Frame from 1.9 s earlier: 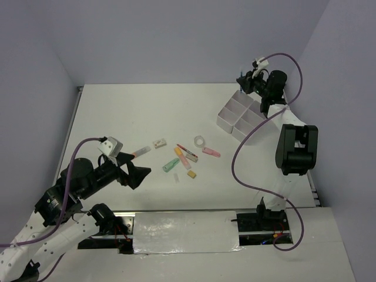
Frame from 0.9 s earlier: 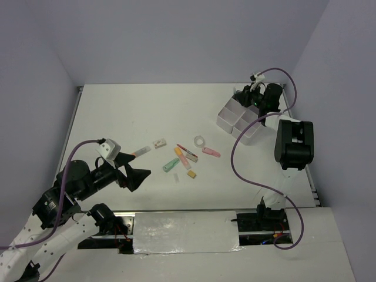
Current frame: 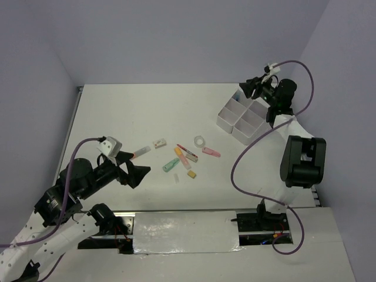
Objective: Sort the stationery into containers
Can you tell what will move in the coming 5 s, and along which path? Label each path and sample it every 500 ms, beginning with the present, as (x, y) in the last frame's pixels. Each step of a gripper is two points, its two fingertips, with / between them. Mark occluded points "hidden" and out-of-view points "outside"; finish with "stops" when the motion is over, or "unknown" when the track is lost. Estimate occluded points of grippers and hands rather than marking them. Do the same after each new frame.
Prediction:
clear pen cap: (176, 177) (176, 177) (176, 177) (176, 177) (176, 177) (176, 177) (176, 177) hidden hidden hidden (126, 152)
robot's left gripper: (134, 155)/(150, 167) (126, 153)/(146, 157) (135, 166)/(154, 163) (138, 173)/(156, 169) (152, 171)/(170, 167) (166, 165)/(183, 161) (169, 175)/(180, 173) (171, 177)/(181, 175) (174, 178)/(177, 177) (168, 172)/(171, 172) (136, 152)/(138, 152)
robot's right gripper: (240, 84)/(246, 80) (190, 118)/(204, 111) (197, 149)/(210, 142) (204, 148)/(216, 143) (211, 148)/(224, 144) (216, 144)/(232, 141) (220, 140)/(236, 137) (219, 140)/(235, 137) (219, 140)/(235, 137) (207, 147)/(221, 142) (185, 150)/(191, 145)

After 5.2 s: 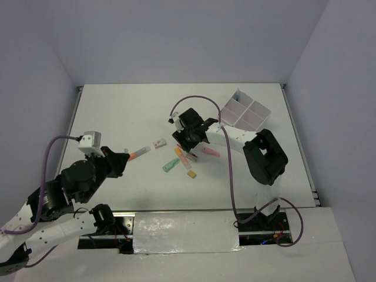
clear pen cap: (126, 152) (121, 154) (128, 154) (142, 146) (160, 131) (166, 129) (167, 130) (167, 130) (169, 131) (170, 133) (171, 134)
red pen: (187, 150) (187, 149) (189, 142) (186, 155) (179, 165) (176, 161) (175, 157) stops
robot's left gripper: (126, 154)/(129, 154) (120, 156)/(123, 156) (122, 156)/(124, 156) (144, 150)/(146, 150) (161, 131)/(163, 131) (166, 130)/(167, 130) (167, 131)/(169, 132) (166, 131)/(168, 132) (168, 133)/(170, 133) (171, 135)/(172, 135) (173, 136)/(174, 137)
robot's right gripper: (183, 149)/(189, 144) (185, 152)/(189, 147) (188, 147)/(188, 147) (188, 138)/(188, 138) (177, 165)/(177, 165) (175, 159)/(175, 159) (174, 155)/(174, 155) (174, 153)/(174, 153) stops

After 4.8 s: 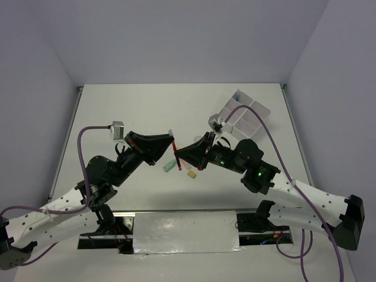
clear pen cap: (171, 134) (171, 134) (169, 134) (167, 134) (168, 131) (168, 129) (177, 114) (210, 87) (243, 69) (241, 73) hidden
red pen: (176, 155) (176, 154) (175, 153) (175, 152) (173, 149) (172, 145) (180, 130) (211, 102) (244, 83) (243, 86) hidden
robot's left gripper: (172, 136)/(173, 137) (173, 137)/(174, 138) (171, 137)/(172, 138) (169, 137)/(170, 139) (170, 136)/(171, 137) (172, 137)/(177, 141) (167, 137)/(181, 145) (138, 140)/(156, 146) (125, 158)/(143, 166) (129, 160)/(146, 171) (130, 160)/(147, 171)
robot's right gripper: (176, 151)/(176, 151) (175, 151)/(175, 151) (174, 150)/(174, 150) (174, 149)/(174, 149) (173, 148)/(173, 148) (172, 145)/(172, 145) (171, 137)/(171, 137) (212, 97)/(212, 97) (248, 78)/(248, 78) (242, 88)/(242, 88) (241, 92)/(242, 92)

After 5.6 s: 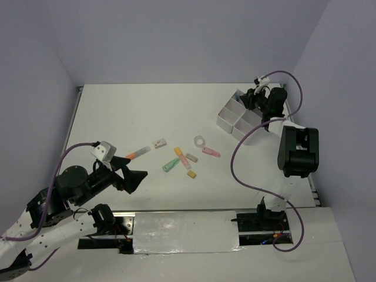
robot's left gripper: (130, 160)/(147, 172) (111, 153)/(133, 153) (106, 151)/(128, 149) (107, 150)/(129, 148) stops
robot's right gripper: (240, 96)/(244, 95) (197, 99)/(213, 92) (189, 144)/(200, 139) (193, 144)/(197, 142) (195, 141)/(195, 141) (219, 98)/(219, 98) (230, 103)/(230, 103) (231, 103)/(232, 103) (229, 105)/(233, 104) (230, 108)/(233, 107) (231, 107)/(231, 107)

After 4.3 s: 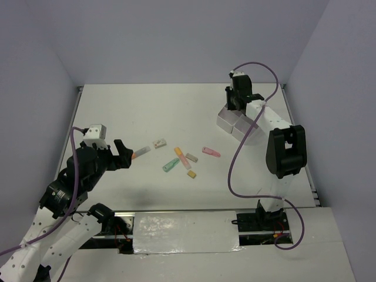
grey eraser: (192, 157) (192, 157) (192, 157) (192, 157) (192, 157) (192, 157) (192, 157) (193, 151) (196, 139) hidden hidden
robot's left gripper: (110, 150)/(131, 150) (110, 150)/(131, 150) (110, 150)/(131, 150) (110, 150)/(131, 150) (107, 150)/(128, 149) (100, 153)/(122, 148) (102, 153)/(124, 148) (103, 152)/(125, 149) stops
robot's right gripper: (229, 106)/(233, 105) (230, 107)/(232, 107) (231, 107)/(231, 107) (230, 109)/(234, 109) (212, 111)/(222, 108) (192, 153)/(197, 149) (191, 162)/(197, 156) (193, 156)/(195, 154) (218, 118)/(220, 116) (230, 118)/(232, 116) (227, 119)/(233, 115)

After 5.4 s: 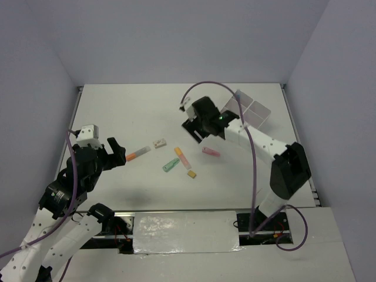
yellow eraser: (192, 174) (192, 174) hidden hidden hidden hidden hidden (229, 122) hidden hidden hidden
robot's right gripper: (196, 137)/(206, 126) (188, 175)/(198, 164) (188, 178)/(194, 172) (192, 169)/(194, 166) (215, 121)/(217, 119) (229, 118)/(230, 115) (229, 118)/(233, 113) (213, 126)/(225, 113) (201, 156)/(211, 143) (205, 158)/(210, 150) (206, 154)/(207, 152)

